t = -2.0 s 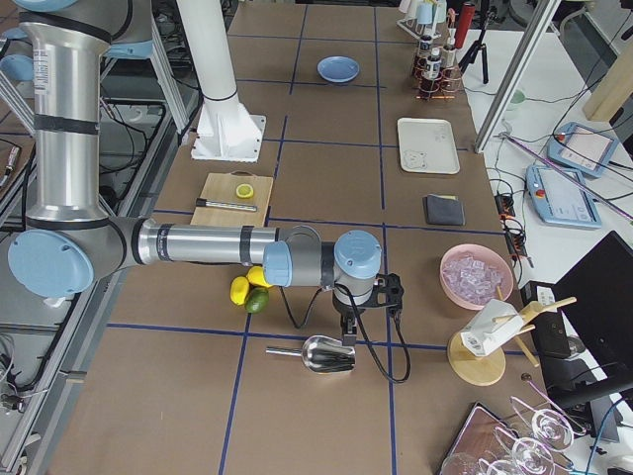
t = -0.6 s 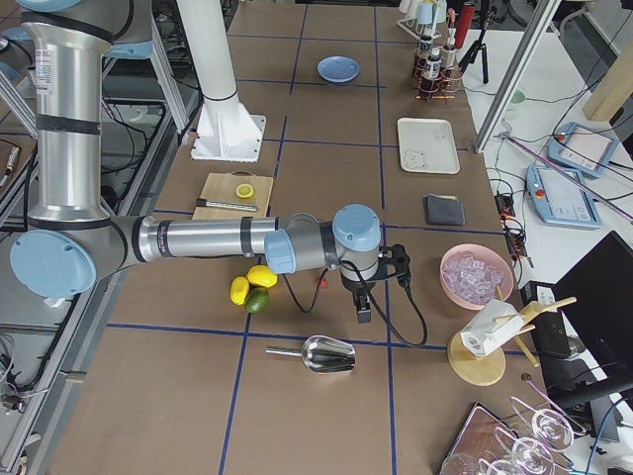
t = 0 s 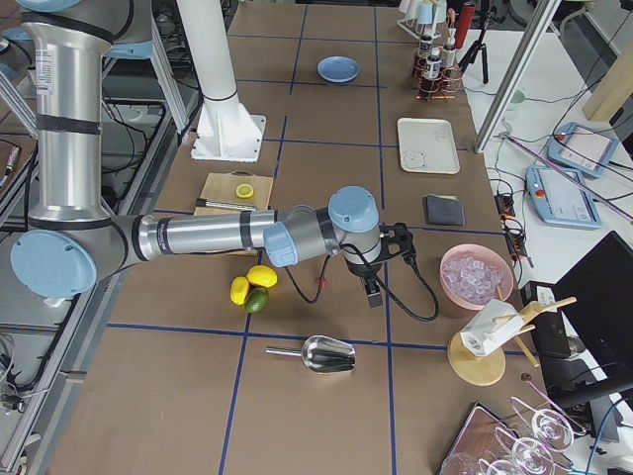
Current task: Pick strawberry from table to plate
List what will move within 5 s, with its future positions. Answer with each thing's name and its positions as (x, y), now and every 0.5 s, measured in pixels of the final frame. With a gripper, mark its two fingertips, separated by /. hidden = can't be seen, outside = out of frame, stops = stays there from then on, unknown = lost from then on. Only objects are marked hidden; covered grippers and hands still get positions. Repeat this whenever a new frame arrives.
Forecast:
blue plate: (338, 69) (338, 69) (338, 69) (338, 69) (338, 70) (341, 87) (344, 104) (344, 120) (335, 131) (331, 136) (330, 137)
right gripper: (377, 306)/(375, 296) (372, 309)/(370, 299) (368, 312)/(366, 302) (364, 315)/(362, 305) stops
left gripper: outside outside outside (341, 56)/(341, 52) (339, 61)/(339, 57) (343, 77)/(343, 73) (347, 92)/(347, 88) (347, 106)/(347, 103) (340, 117)/(340, 114) (336, 122)/(336, 119) (334, 123)/(334, 119)

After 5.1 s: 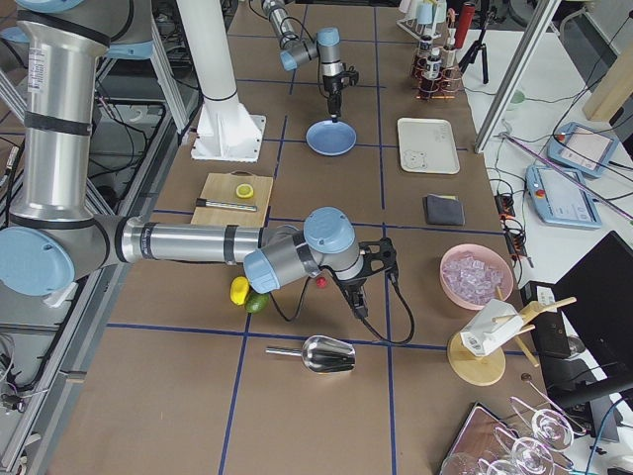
right gripper: (362, 317)/(360, 307) (369, 299)/(367, 290) (376, 282)/(373, 273) (370, 276)/(368, 267) (351, 282)/(348, 273) (335, 288)/(333, 279) (333, 290)/(330, 281) (336, 256)/(334, 248) (340, 222)/(338, 216) (338, 175)/(337, 170) (333, 143)/(333, 139)

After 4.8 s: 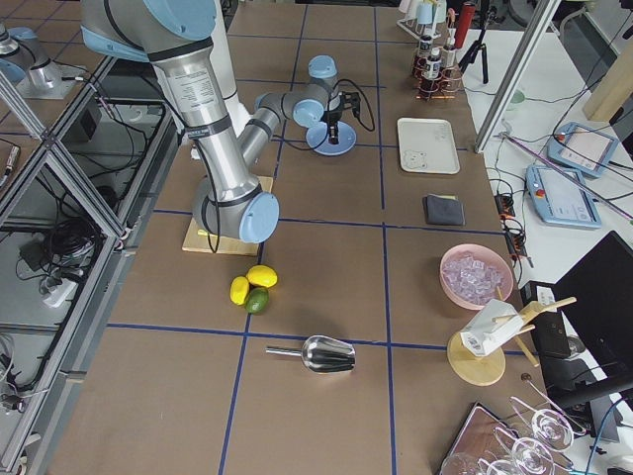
right gripper: (334, 143)/(333, 140) (332, 143)/(332, 139) (330, 143)/(330, 138) (335, 142)/(334, 136) (346, 140)/(345, 134) (364, 170)/(366, 163) (391, 230)/(398, 224) (377, 277)/(383, 270) (355, 321)/(358, 312) (332, 365)/(333, 355) (324, 379)/(324, 368)

